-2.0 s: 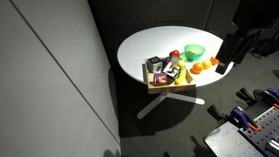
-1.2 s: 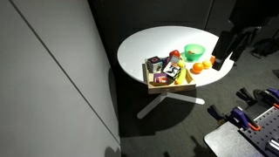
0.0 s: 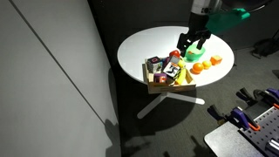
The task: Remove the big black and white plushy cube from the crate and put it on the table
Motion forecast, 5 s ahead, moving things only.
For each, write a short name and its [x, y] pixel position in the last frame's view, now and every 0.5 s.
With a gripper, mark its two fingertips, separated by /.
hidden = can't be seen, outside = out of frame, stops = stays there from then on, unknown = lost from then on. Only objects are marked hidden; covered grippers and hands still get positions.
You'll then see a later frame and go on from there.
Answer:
black and white plush cube: [173, 71] [173, 71] [173, 71] [173, 71] [173, 71] [173, 71] [173, 71] [172, 72] [172, 70] [173, 67] [176, 62]
gripper: [199, 49]/[184, 55] [191, 50]/[177, 57] [190, 51]/[176, 58] [190, 52]/[176, 59] [188, 56]/[175, 63] [184, 58]/[171, 65] [182, 61]/[169, 68] [179, 64]/[169, 70] [174, 64]/[171, 66] [172, 58]/[171, 58] [174, 52]/[173, 52]

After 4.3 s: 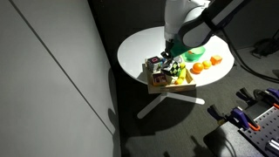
black and white plush cube: [171, 68] [175, 64] [178, 59] [183, 54] [193, 52] [203, 54] [206, 54] [207, 55] [205, 56] [204, 58] [203, 58]
gripper: [172, 60]/[171, 60] [173, 54]/[172, 54] [178, 52]/[178, 52] [184, 46]/[183, 46] [193, 44]/[192, 44] [205, 46]/[204, 46] [211, 46]/[210, 46] [209, 46]/[208, 46] [207, 45]/[206, 45] [207, 46]/[200, 47] [208, 43]/[193, 44]

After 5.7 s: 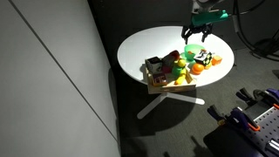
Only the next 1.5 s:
gripper: [203, 41]/[187, 43] [208, 40]/[193, 43] [211, 34]/[195, 37] [213, 27]/[195, 30]

